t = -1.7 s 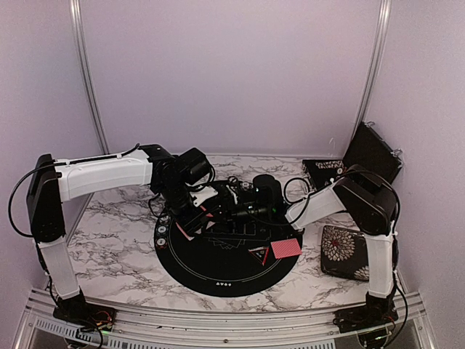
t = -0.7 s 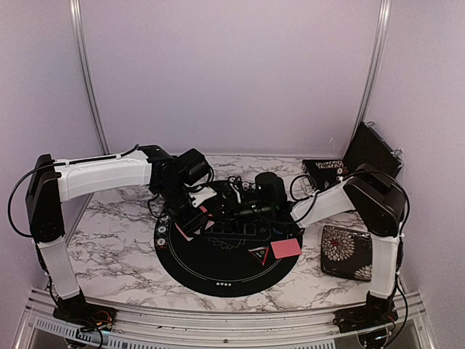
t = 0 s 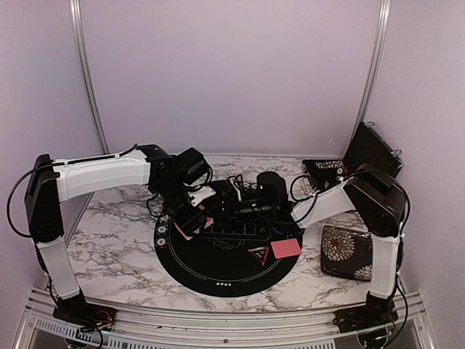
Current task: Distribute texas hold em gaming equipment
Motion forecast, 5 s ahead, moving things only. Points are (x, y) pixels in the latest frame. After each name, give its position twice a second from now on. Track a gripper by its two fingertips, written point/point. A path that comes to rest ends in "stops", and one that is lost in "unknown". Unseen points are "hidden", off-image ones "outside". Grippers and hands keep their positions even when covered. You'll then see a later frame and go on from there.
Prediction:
red-backed playing card: (195, 219) (195, 219) (196, 218) (197, 217) (198, 216) (199, 216) (201, 216) (201, 215) (202, 215) stops
right gripper: (206, 210)/(207, 217) (205, 211)/(206, 217) (204, 211)/(206, 217) (207, 211)/(209, 216) (210, 211)/(212, 216) (212, 211)/(214, 217) (214, 211)/(216, 217) (214, 211)/(215, 217) (215, 210)/(216, 215) (217, 209)/(218, 213) (218, 208)/(219, 211)

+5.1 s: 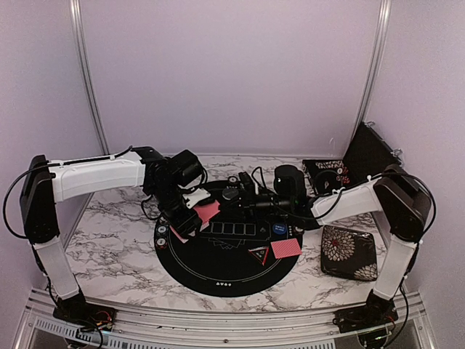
red-backed card deck: (189, 226) (185, 226) (177, 224) (172, 222) (171, 222) (171, 222) (171, 222) (171, 222) (171, 222) (171, 222) (177, 225)
red-backed playing card: (206, 213) (209, 206) (216, 206) (208, 213) (191, 226) (185, 236) (185, 243) stops
red-backed playing card: (191, 223) (187, 223) (179, 221) (174, 219) (173, 219) (173, 219) (173, 219) (173, 219) (173, 219) (173, 219) (179, 222)
left gripper: (195, 228)/(196, 236) (190, 227)/(191, 235) (182, 225)/(184, 233) (178, 224)/(179, 232) (177, 224)/(178, 233) (177, 224)/(178, 233) (177, 224)/(178, 233) (177, 224)/(178, 233) (177, 224)/(178, 233) (177, 224)/(178, 233) (182, 228)/(184, 237)
right gripper: (219, 207)/(219, 210) (224, 201)/(225, 204) (230, 201)/(231, 204) (220, 208)/(221, 211) (203, 220)/(204, 223) (197, 229)/(198, 232) (197, 236)/(198, 239) (194, 235)/(195, 238) (193, 229)/(196, 237) (201, 226)/(204, 235) (207, 213)/(210, 222)

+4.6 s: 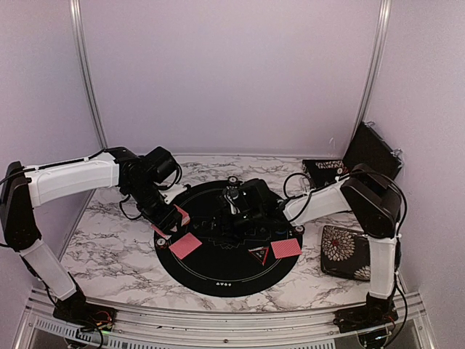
red-backed card deck: (171, 222) (178, 226) (182, 226) stops
red-backed playing card: (173, 219) (180, 223) (184, 223) (185, 222) (185, 222) (185, 222) (185, 222) (186, 221) stops
left gripper: (177, 224)/(178, 233) (184, 229)/(186, 238) (187, 229)/(190, 238) stops
right gripper: (203, 226)/(206, 235) (208, 210)/(211, 219) (209, 207)/(211, 217) (196, 207)/(199, 217) (192, 209)/(195, 218) (193, 212)/(195, 218) (194, 212)/(196, 219) (196, 212)/(198, 218) (197, 212)/(199, 217) stops

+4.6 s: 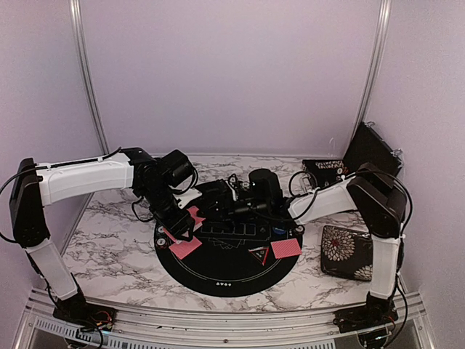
red-backed playing card: (188, 220) (189, 220) (190, 221) (190, 221) (190, 221) (190, 221) (192, 220) (199, 216) (206, 213) (210, 209) (217, 201)
right gripper: (197, 212)/(199, 216) (201, 212)/(203, 217) (205, 211)/(208, 219) (204, 213)/(206, 219) (202, 215)/(204, 219) (202, 216)/(204, 219) (204, 215)/(205, 218) (211, 211)/(212, 214) (220, 208)/(221, 211) (225, 204)/(226, 207) (231, 197)/(231, 200)

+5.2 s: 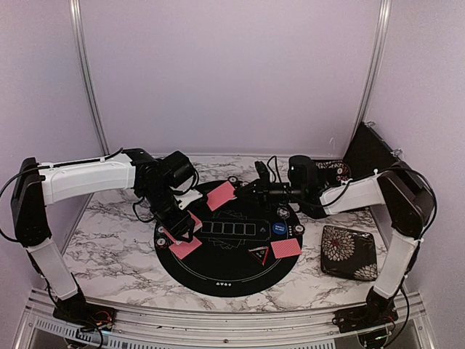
red-backed playing card: (221, 196) (214, 191) (210, 188) stops
right gripper: (234, 192)/(235, 195) (224, 186)/(225, 189) (219, 183)/(220, 186) (219, 183)/(220, 187) (217, 177)/(221, 185) (215, 177)/(219, 185) (211, 182)/(217, 188) (210, 189)/(215, 194) (207, 190)/(213, 194) (205, 184)/(211, 189) (208, 183)/(214, 189)

